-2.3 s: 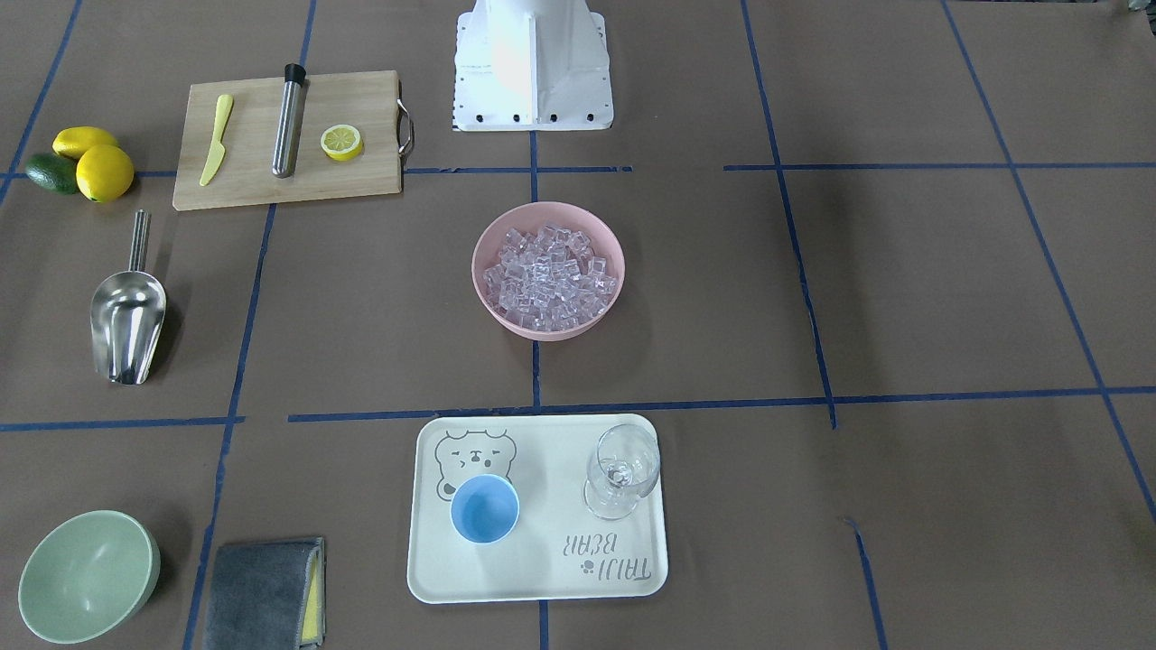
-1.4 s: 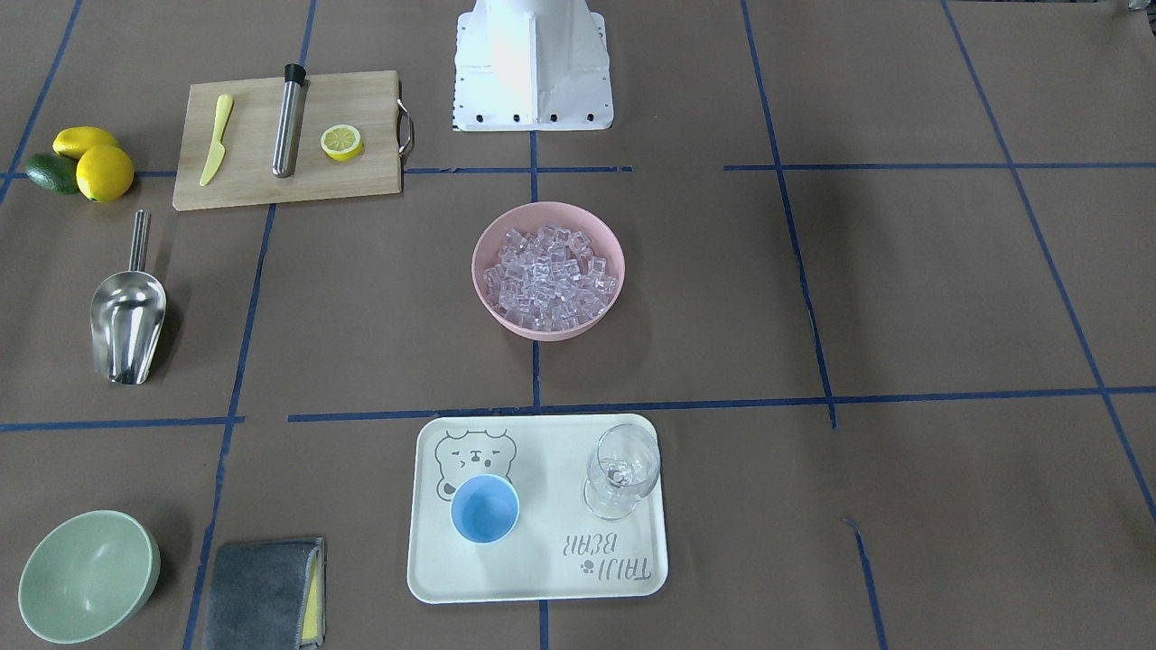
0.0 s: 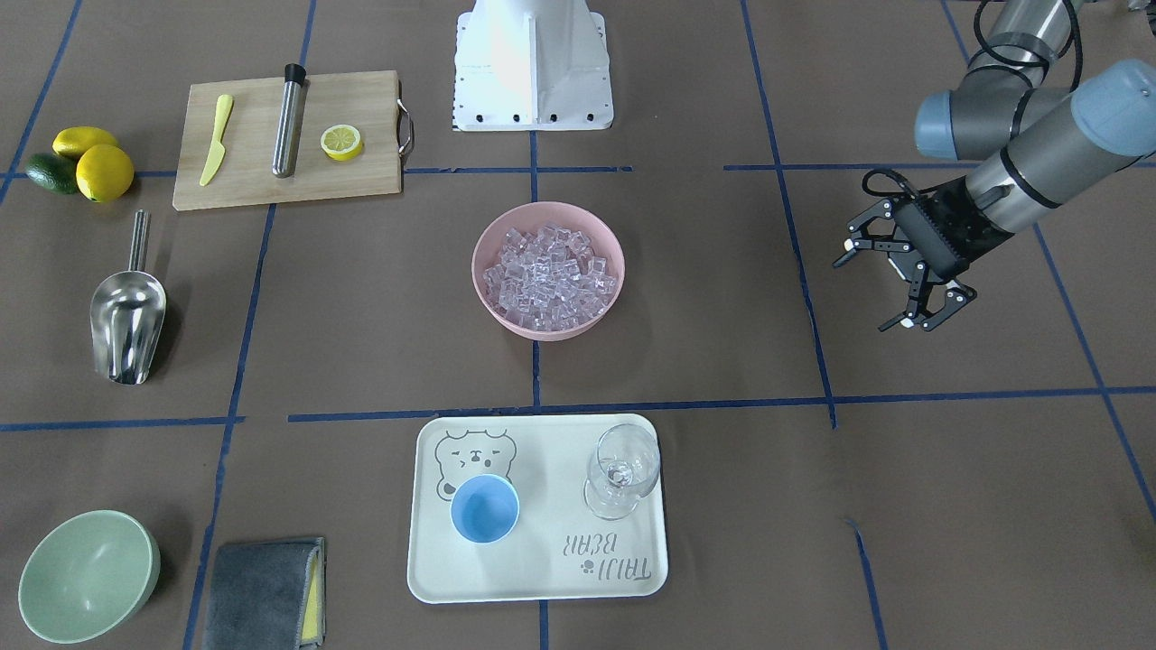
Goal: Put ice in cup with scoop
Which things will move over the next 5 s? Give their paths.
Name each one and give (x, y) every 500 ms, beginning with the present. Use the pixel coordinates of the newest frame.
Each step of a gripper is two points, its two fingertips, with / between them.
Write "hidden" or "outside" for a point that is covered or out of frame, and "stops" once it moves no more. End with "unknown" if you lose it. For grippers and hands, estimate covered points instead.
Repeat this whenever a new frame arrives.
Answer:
metal scoop: (128, 311) (128, 311) (128, 311) (128, 311) (128, 311) (126, 311) (125, 309) (125, 300) (125, 291) (187, 291) (250, 290)
robot's left gripper: (884, 327)/(841, 270) (811, 324)/(780, 264) (805, 326)/(775, 266) (803, 331)/(773, 271) stops
robot's right gripper: outside (85, 256)/(19, 260) (164, 240)/(101, 240) (172, 243)/(110, 243) (174, 245)/(116, 246) (170, 246)/(127, 247) (157, 247)/(143, 248) (164, 239)/(149, 241) (172, 227)/(156, 231) (194, 242)/(177, 249) (223, 243)/(205, 250)

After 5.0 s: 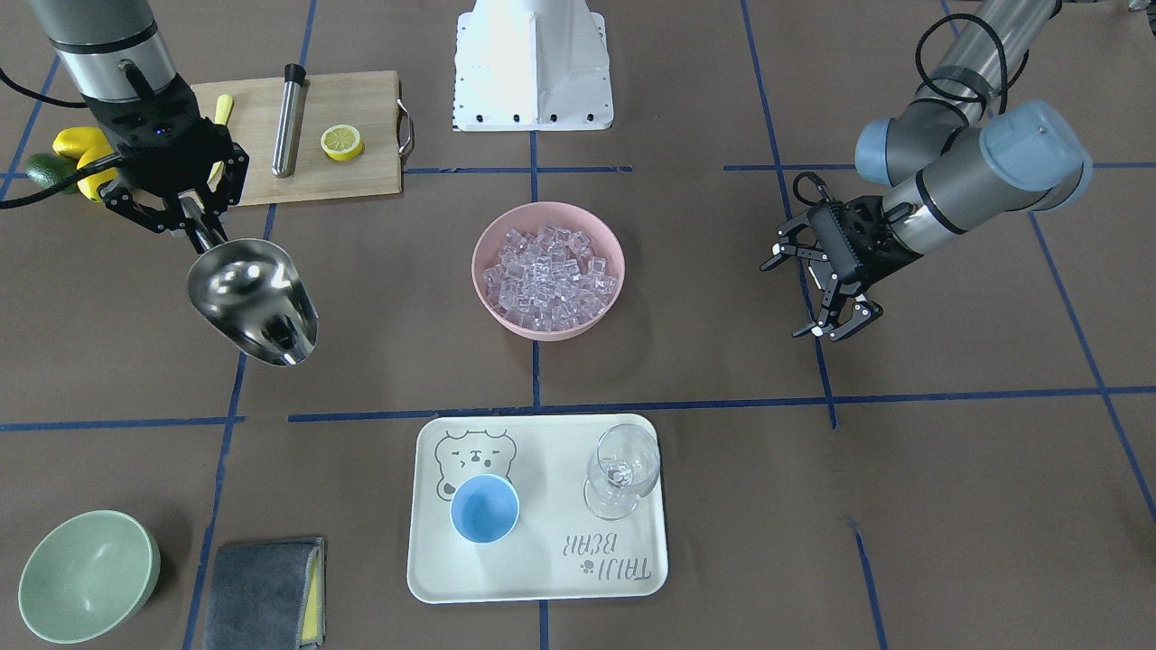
metal scoop: (246, 291) (306, 274) (367, 258) (392, 243) (402, 231) (404, 223) (406, 215) (418, 221) (431, 227) (443, 234) (449, 238)
robot's left gripper: (795, 333)/(766, 273) (783, 336)/(755, 276) (745, 330)/(721, 271) (694, 319)/(675, 262) (650, 308)/(632, 254) (634, 301)/(618, 247) (625, 296)/(615, 242) stops
robot's right gripper: (222, 244)/(204, 251) (225, 235)/(209, 245) (296, 233)/(285, 243) (306, 213)/(296, 224) (311, 193)/(302, 204) (305, 189)/(297, 201) (310, 186)/(302, 198) (332, 201)/(325, 214) (346, 216)/(342, 229) (358, 204)/(357, 218) (369, 209)/(370, 223)

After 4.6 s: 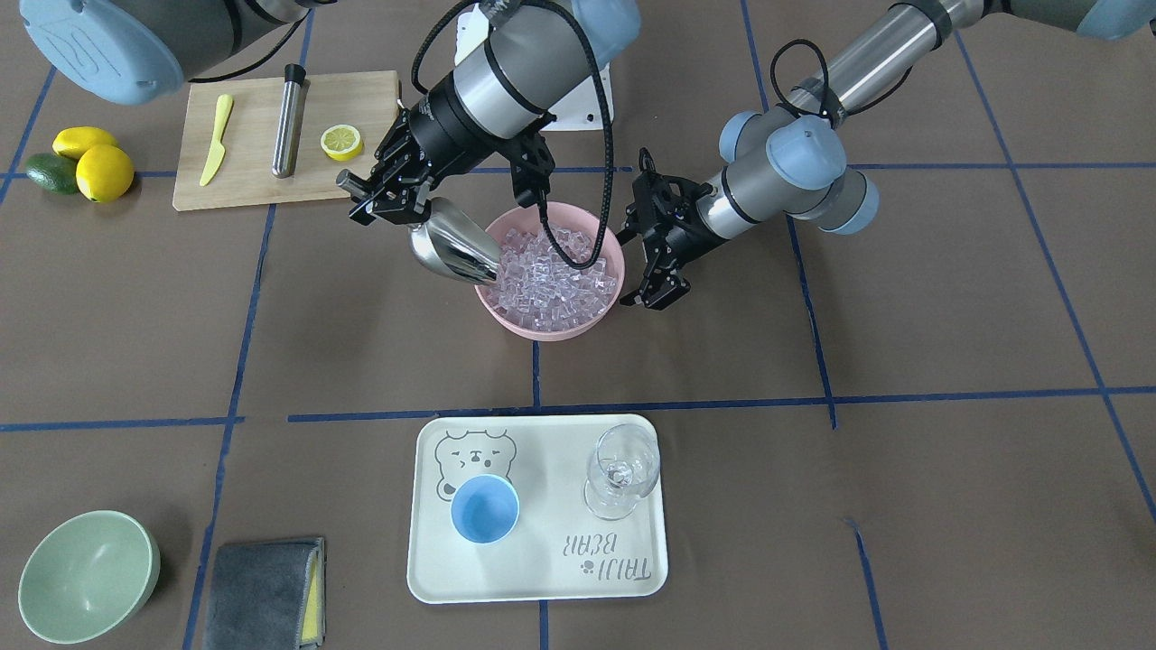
metal scoop: (444, 235) (450, 238) (456, 242) (465, 250) (474, 258) (481, 265) (483, 268) (478, 272) (473, 276) (480, 278) (486, 280)
robot's right gripper: (359, 205)/(358, 219) (371, 208)/(372, 223) (377, 211)/(378, 226) (387, 222)/(389, 236) (405, 229)/(407, 243) (409, 249)/(411, 262) (396, 263)/(397, 276) (398, 276)/(399, 288) (398, 277)/(399, 289) (407, 285)/(408, 297) (416, 288)/(416, 300)

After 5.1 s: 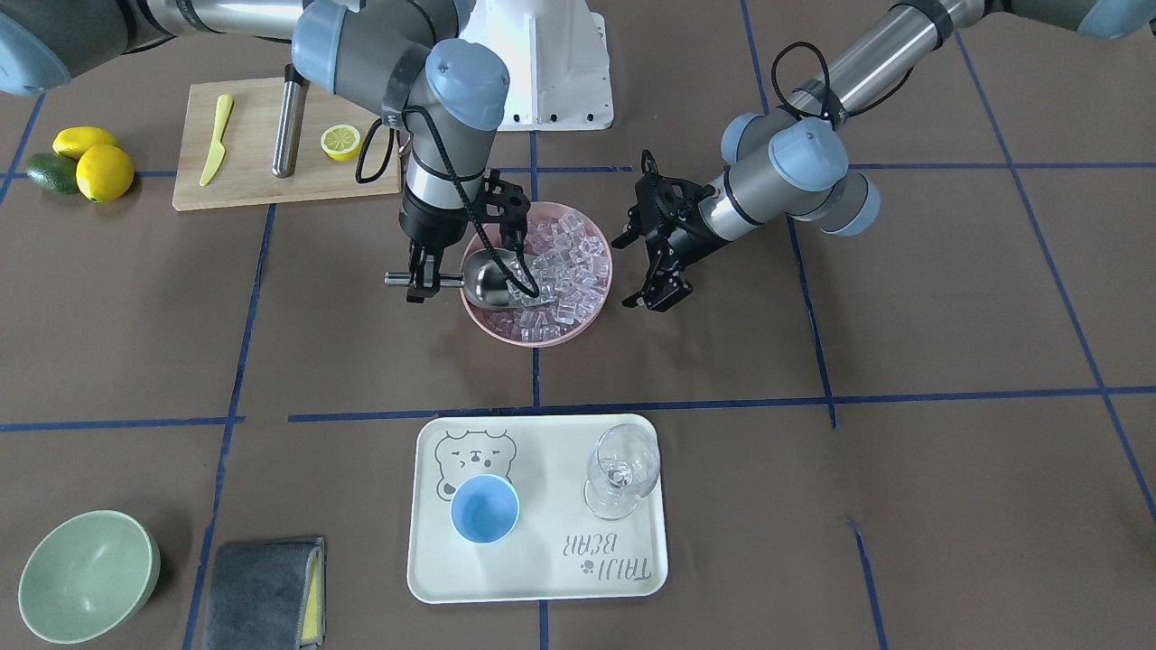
metal scoop: (488, 280) (495, 279) (503, 277) (511, 276) (500, 273) (488, 271) (454, 300) (412, 339) (381, 377) (382, 414) (383, 451)
portion of clear ice cubes: (533, 280) (533, 279) (534, 277) (535, 276) (518, 274) (503, 273) (468, 305) (426, 347) (395, 387) (395, 424) (394, 460)
robot's left gripper: (625, 305)/(615, 251) (626, 305)/(616, 251) (625, 304)/(615, 251) (625, 304)/(616, 251) (628, 304)/(617, 250) (638, 304)/(626, 250) (707, 324)/(685, 268) (849, 373)/(801, 319) (969, 393)/(902, 345) (1100, 382)/(1016, 342) outside/(1101, 322)
robot's right gripper: (417, 288)/(417, 300) (421, 291)/(420, 303) (425, 291)/(425, 303) (430, 288)/(429, 300) (422, 287)/(421, 301) (409, 283)/(406, 297) (377, 285)/(373, 300) (326, 299)/(316, 314) (306, 340)/(293, 354) (313, 382)/(299, 396) (316, 386)/(301, 399)

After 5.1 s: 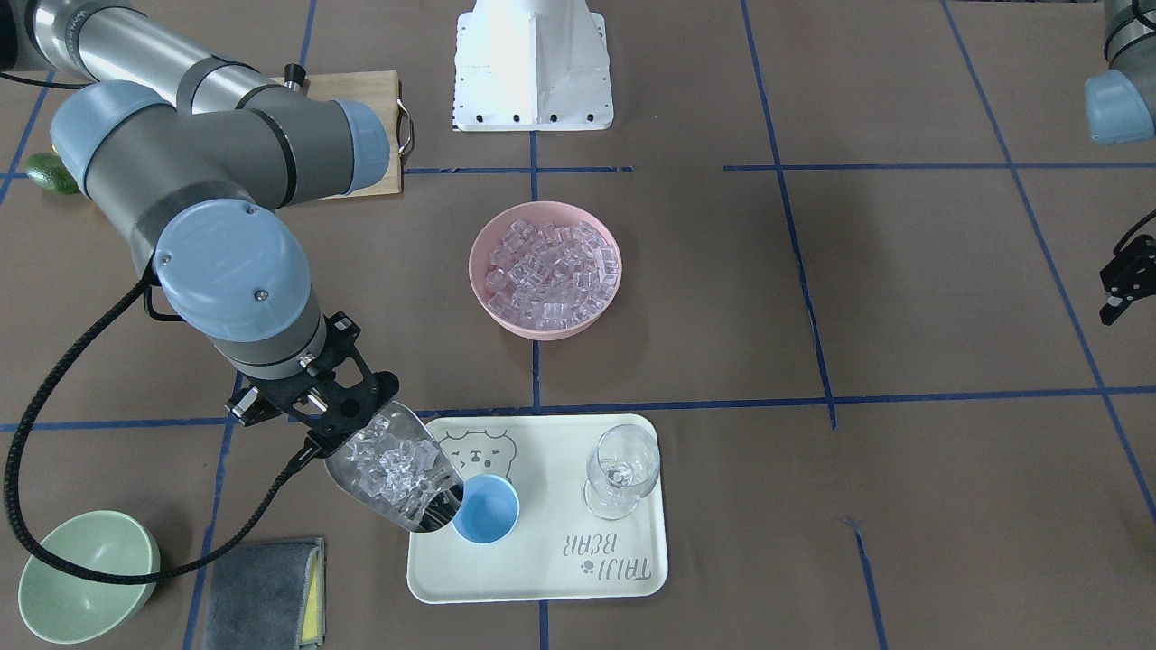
metal scoop: (383, 459) (404, 452) (416, 456) (426, 461) (435, 465) (433, 461) (431, 457) (403, 447) (361, 435) (299, 411) (214, 372)
portion of clear ice cubes: (394, 468) (413, 459) (426, 465) (438, 472) (449, 479) (455, 485) (460, 491) (469, 499) (479, 509) stops
robot's left gripper: outside/(1107, 320) outside/(1127, 307) stops
robot's right gripper: (319, 383)/(304, 395) (343, 370)/(329, 382) (355, 366)/(340, 377) (360, 355)/(345, 366) (366, 350)/(350, 361) (368, 343)/(352, 353) (363, 333)/(346, 342) (368, 319)/(352, 329) (355, 315)/(338, 325) (225, 292)/(204, 299) (166, 275)/(145, 278)

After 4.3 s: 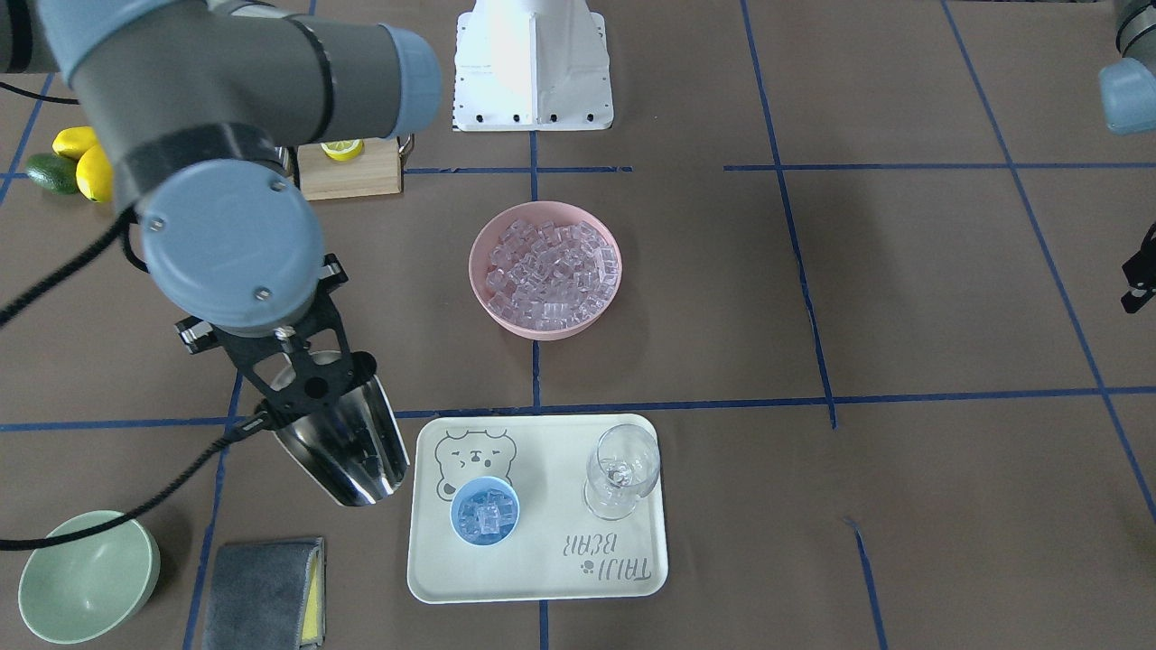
metal scoop: (338, 428) (252, 389) (166, 351) (81, 312) (109, 302) (142, 293) (159, 290) (170, 289) stops
robot's left gripper: outside/(1129, 306) outside/(1129, 307) outside/(1128, 307) outside/(1127, 308) outside/(1127, 309) outside/(1127, 309) outside/(1127, 308) outside/(1127, 309) outside/(1127, 308) outside/(1128, 304) outside/(1126, 284)
robot's right gripper: (294, 311)/(274, 321) (181, 281)/(160, 285) (135, 249)/(116, 251) (120, 230)/(103, 230) (160, 226)/(144, 225) (182, 217)/(167, 217) (187, 217)/(172, 217) (195, 217)/(178, 217) (214, 215)/(153, 215) (141, 230)/(67, 236) outside

